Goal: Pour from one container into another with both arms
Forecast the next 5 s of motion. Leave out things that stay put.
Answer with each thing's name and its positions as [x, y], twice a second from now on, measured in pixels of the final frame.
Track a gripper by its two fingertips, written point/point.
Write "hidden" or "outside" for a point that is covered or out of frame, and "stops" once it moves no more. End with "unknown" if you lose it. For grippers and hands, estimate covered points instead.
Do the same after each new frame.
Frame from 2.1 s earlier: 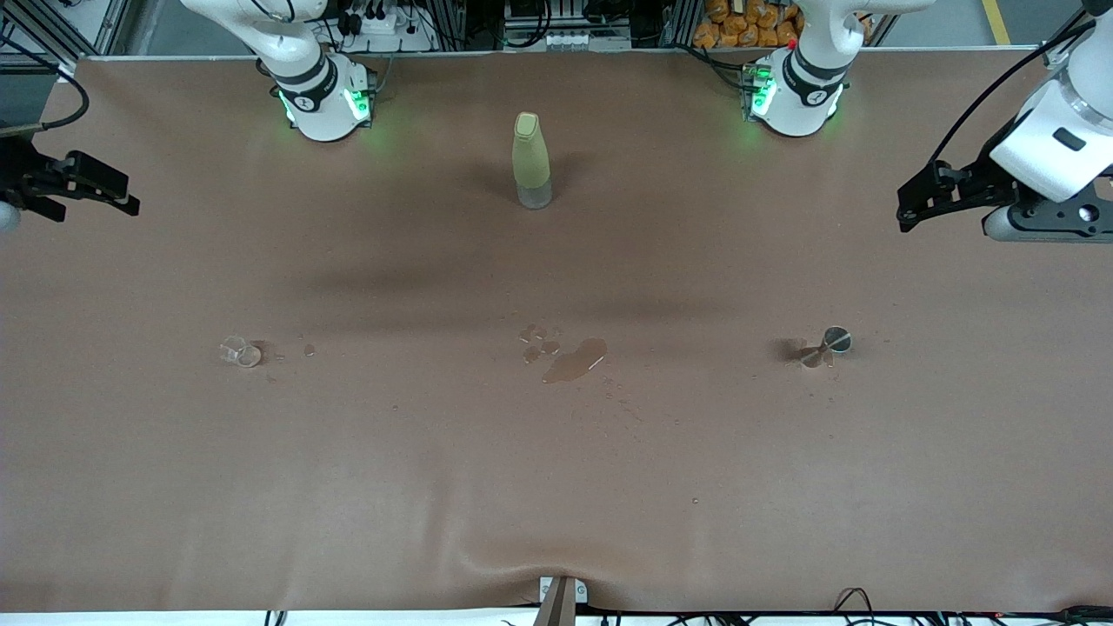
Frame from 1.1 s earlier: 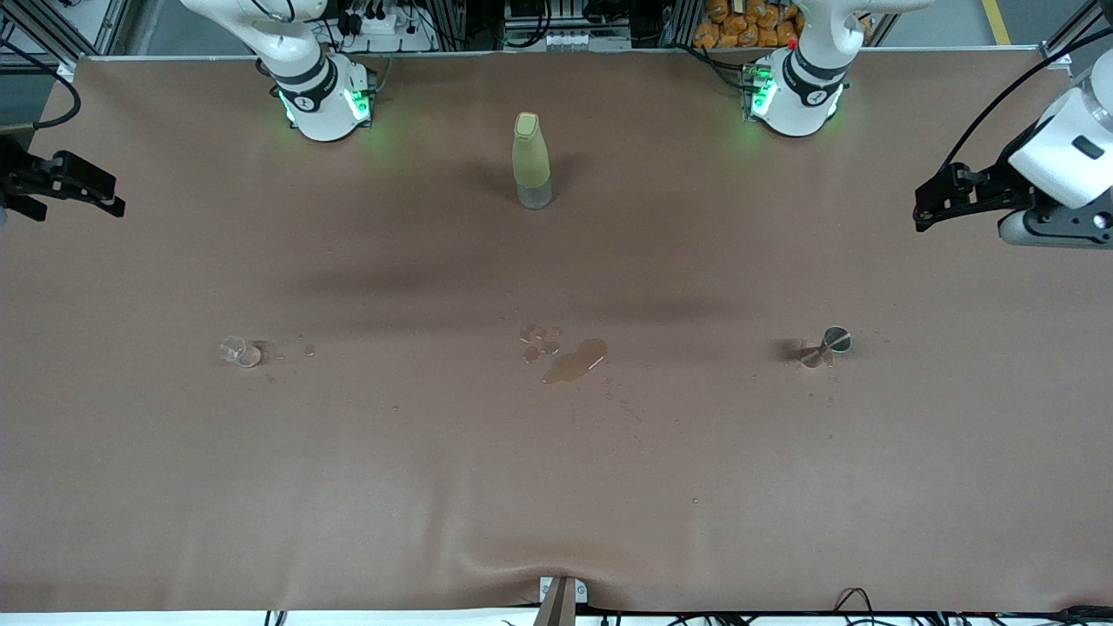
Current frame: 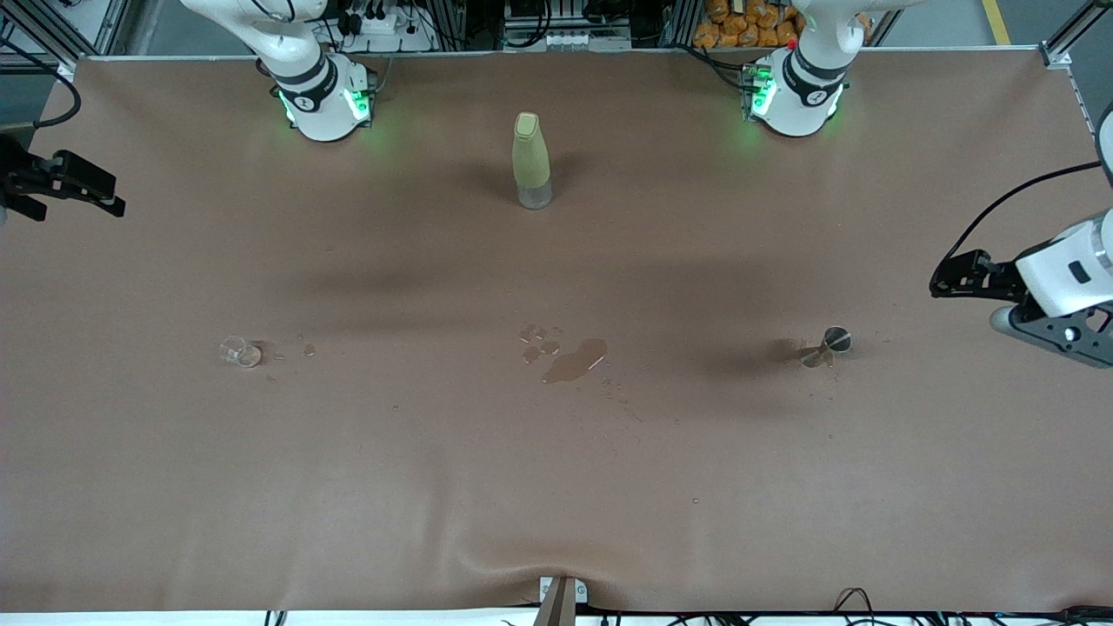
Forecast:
steel jigger: [831, 344] [831, 344] [831, 344] [831, 344] [831, 344] [831, 344] [831, 344] [831, 349] [833, 355] [824, 369] [805, 388]
robot's left gripper: [937, 293]/[999, 317] [951, 310]/[1000, 349] [950, 321]/[974, 371] [900, 325]/[906, 374] [860, 323]/[862, 370] [841, 330]/[842, 377] [824, 333]/[826, 380] [821, 339]/[822, 375] [819, 346]/[820, 367] [821, 352]/[822, 366] [826, 389]/[828, 401]
robot's right gripper: [48, 216]/[123, 212] [43, 214]/[118, 205] outside/[69, 188] outside/[2, 177] outside outside/[4, 239] [55, 338]/[70, 285] [112, 357]/[126, 309] [154, 361]/[169, 317] [176, 355]/[191, 312] [196, 343]/[210, 301]

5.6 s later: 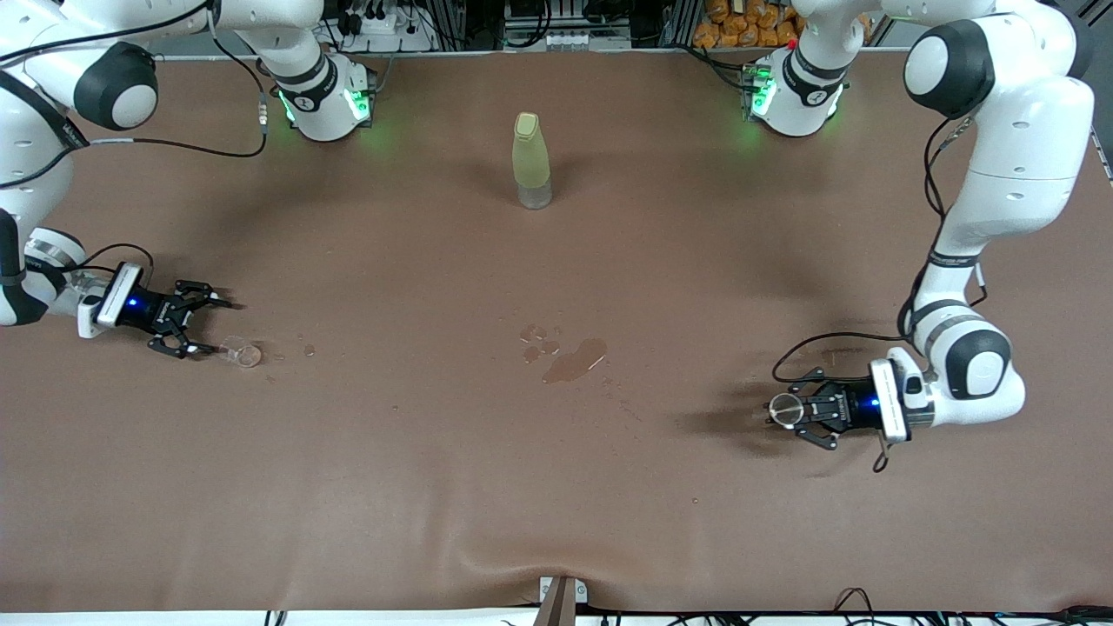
small clear glass cup: [240, 353] [240, 353] [240, 353] [240, 353] [246, 356] [257, 357] [279, 361] [315, 361] [347, 346] [362, 323] [387, 298]
steel jigger: [781, 412] [699, 403] [618, 394] [537, 384] stops
robot's left gripper: [767, 409]/[769, 421] [663, 425]/[666, 438] [585, 410]/[588, 422] [532, 385]/[535, 397] stops
robot's right gripper: [212, 343]/[228, 302] [207, 355]/[228, 314] [221, 365]/[243, 324] [238, 376]/[260, 336] [253, 378]/[270, 345] [277, 368]/[280, 360] [313, 370]/[315, 362] [347, 370]/[349, 361] [387, 352]/[387, 343] [401, 326]/[401, 316] [432, 305]/[433, 295]

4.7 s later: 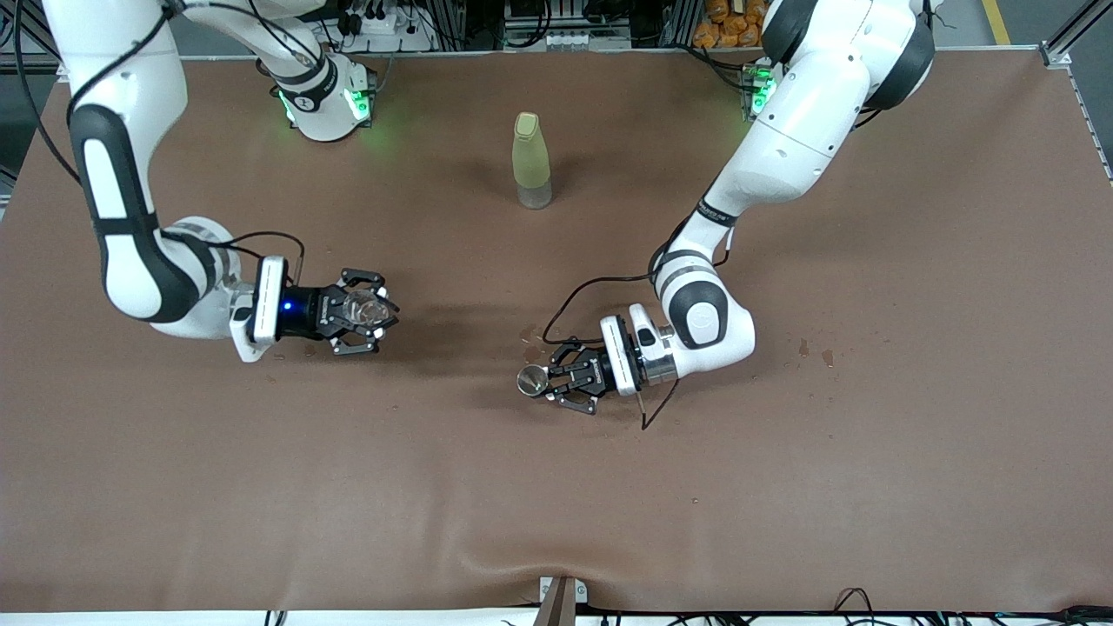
small clear glass cup: [367, 315] [400, 294] [449, 286] [484, 283] [516, 290] [531, 307] [533, 323] [536, 331] [540, 336] stops
robot's right gripper: [412, 319]/[413, 308] [446, 302]/[447, 291] [496, 298]/[497, 287] [530, 294]/[532, 284] [565, 306]/[568, 295] [576, 324]/[578, 314] [576, 340]/[579, 330] [578, 349]/[581, 339] [581, 353]/[584, 343] [588, 351]/[591, 341] [591, 346]/[594, 336]

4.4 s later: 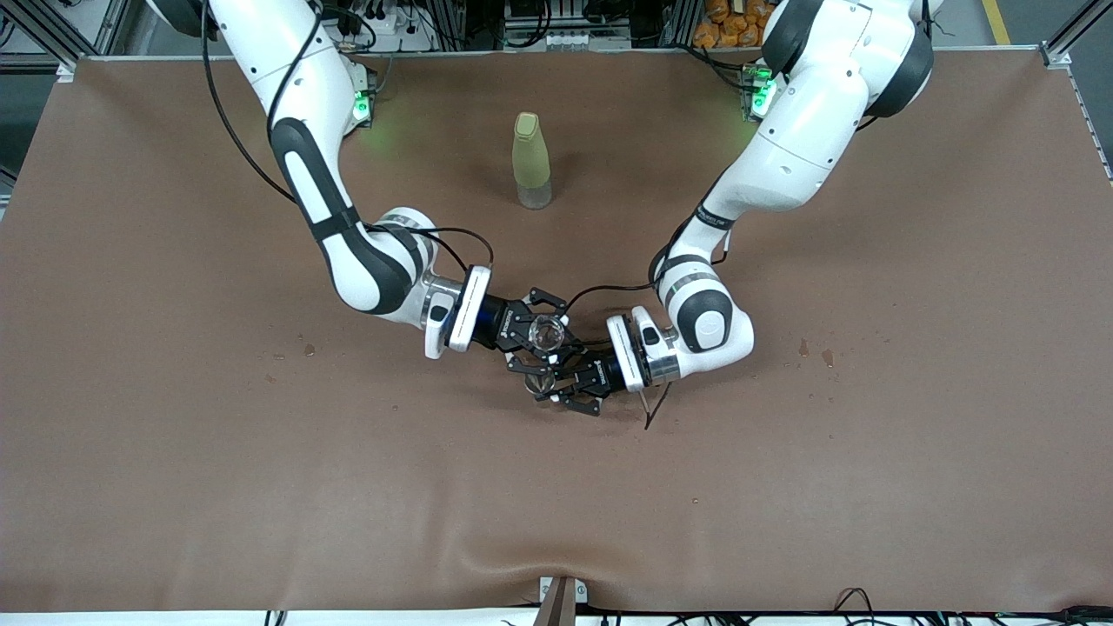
robot's right gripper: [588, 352]/[591, 342] [592, 346]/[594, 336] [589, 346]/[591, 336] [592, 342]/[594, 332] [591, 338]/[593, 329] [590, 332]/[592, 323] [594, 324]/[595, 317] [597, 314]/[597, 308] stops

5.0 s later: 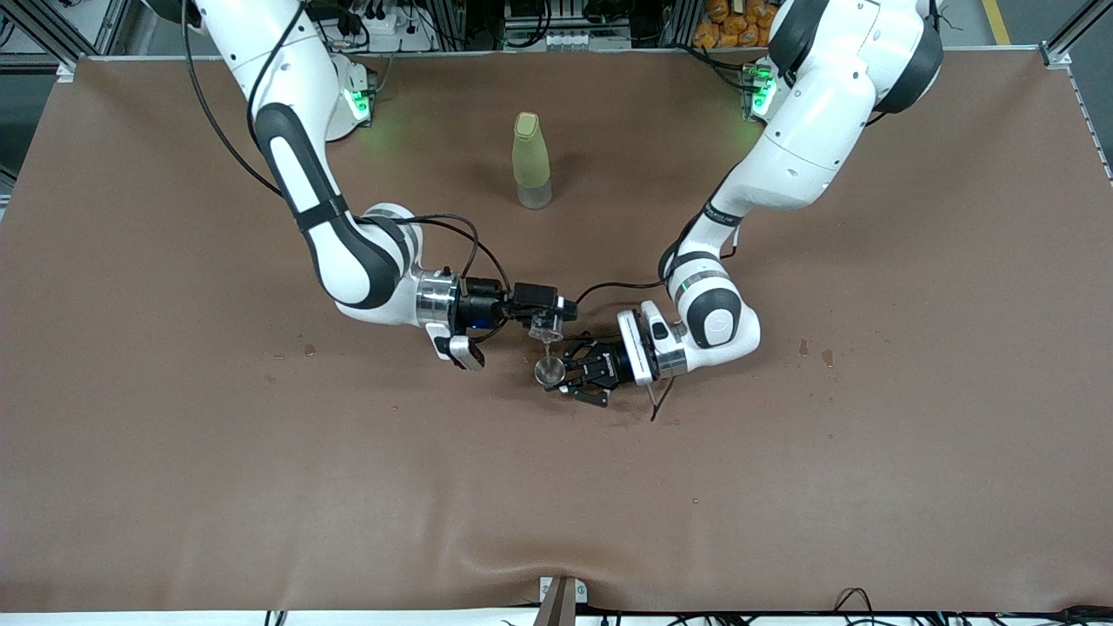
small clear glass cup: [546, 325] [546, 327] [544, 333] [541, 340] [523, 341] [501, 341] [433, 332] [339, 320] [279, 315] [270, 317] [281, 321]
steel jigger: [550, 374] [550, 372] [549, 371] [548, 371] [566, 379] [588, 389] [656, 390] [785, 367] [873, 346] [884, 339] [874, 338]
robot's left gripper: [542, 377]/[544, 389] [542, 376]/[545, 387] [542, 375]/[545, 387] [540, 374]/[543, 385] [547, 380]/[550, 392] [576, 395]/[580, 408] [630, 392]/[633, 405] [763, 374]/[766, 386] [861, 341]/[863, 353] [867, 338]/[870, 350] [854, 335]/[857, 346]
robot's right gripper: [594, 314]/[594, 311] [593, 315]/[593, 313] [587, 326]/[587, 325] [589, 335]/[589, 334] [593, 332]/[592, 332] [581, 324]/[582, 321] [483, 326]/[482, 317] [382, 314]/[380, 304] [317, 316]/[316, 307] [299, 317]/[299, 309] [317, 324]/[317, 316]

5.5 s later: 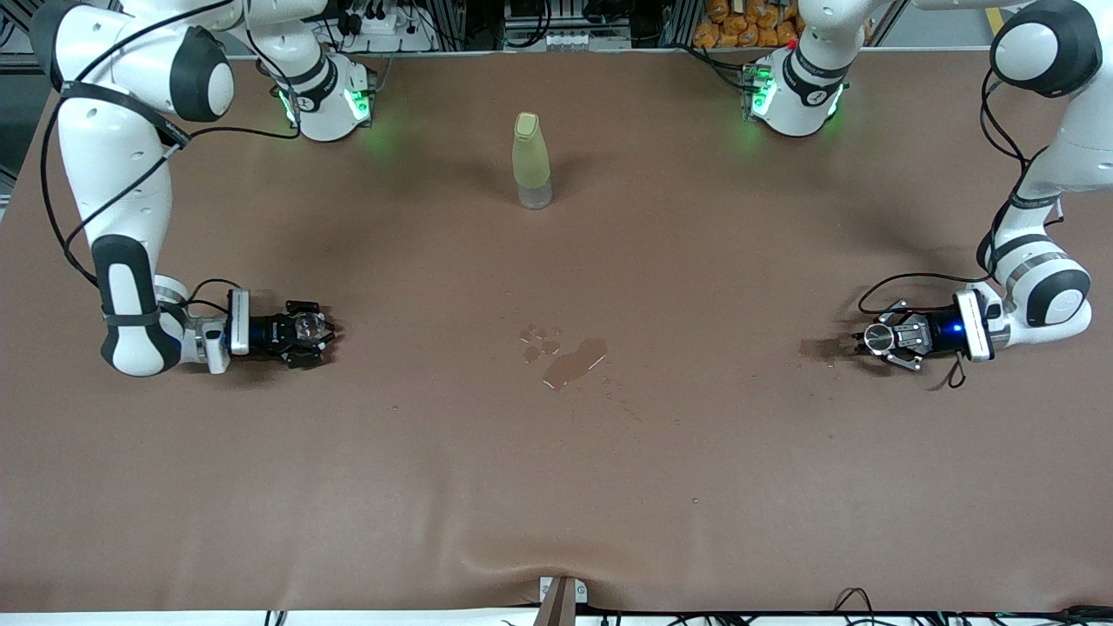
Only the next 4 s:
robot's left gripper: [855, 339]/[857, 349] [856, 338]/[859, 351] [858, 328]/[865, 360] [882, 319]/[896, 364] [928, 324]/[943, 369] [967, 325]/[983, 366] [1002, 336]/[1039, 368] [1021, 329]/[1077, 353] [980, 303]/[1047, 312]
robot's right gripper: [341, 331]/[341, 323] [337, 337]/[336, 323] [315, 353]/[315, 310] [259, 352]/[256, 308] [172, 347]/[171, 298] [72, 313]/[90, 260] [32, 259]/[77, 218] [62, 212]/[126, 188] [80, 203]/[149, 192]

